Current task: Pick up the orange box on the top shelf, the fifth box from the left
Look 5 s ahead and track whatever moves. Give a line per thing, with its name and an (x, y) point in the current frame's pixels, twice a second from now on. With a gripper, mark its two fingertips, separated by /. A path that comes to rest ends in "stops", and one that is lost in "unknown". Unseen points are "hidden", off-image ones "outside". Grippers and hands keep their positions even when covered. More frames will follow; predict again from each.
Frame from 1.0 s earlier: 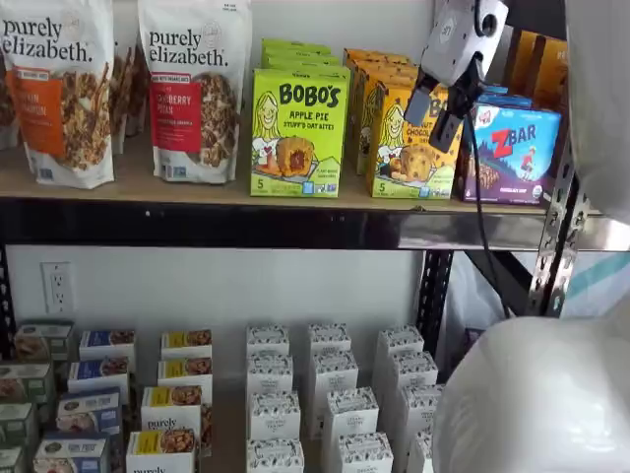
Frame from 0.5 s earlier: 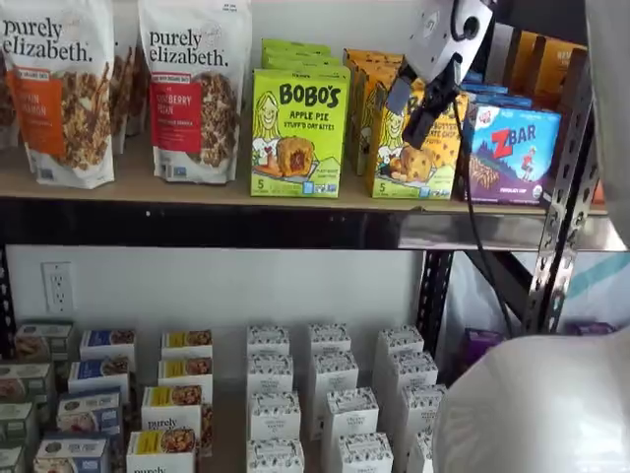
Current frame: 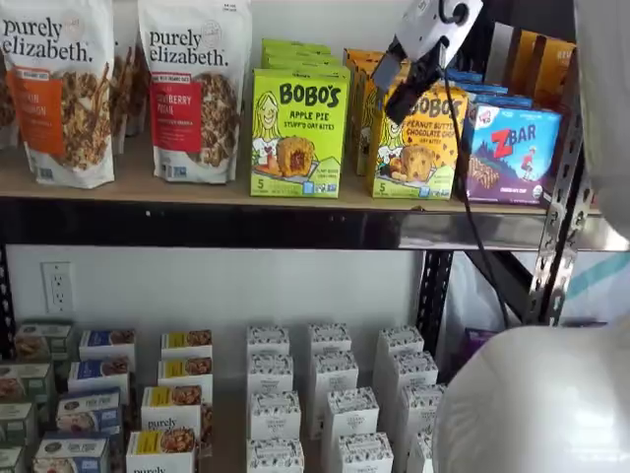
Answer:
robot gripper: (380, 86)/(393, 119) (381, 61)/(387, 100) (386, 59)/(390, 99) (393, 71)/(399, 111) (397, 79)/(405, 119) (396, 83)/(407, 122) (397, 88)/(411, 125) (398, 91)/(411, 130) (398, 91)/(412, 130) (399, 92)/(415, 129) (402, 93)/(419, 127)

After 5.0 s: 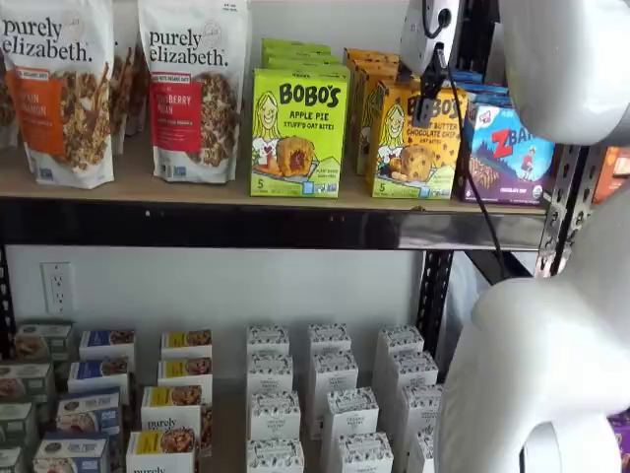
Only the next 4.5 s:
orange Bobo's peanut butter chocolate chip box: (414, 140) (414, 140) (416, 140) (416, 140) (416, 140) (417, 140) (419, 140) (420, 140) (426, 138) (437, 146)
robot gripper: (402, 93)/(419, 127) (402, 93)/(419, 128) (404, 95)/(419, 129) (406, 97)/(419, 128) (406, 98)/(419, 128) (408, 101)/(418, 128) (413, 109)/(418, 128) (415, 109)/(420, 126) (420, 105)/(425, 123) (432, 114)/(437, 132)

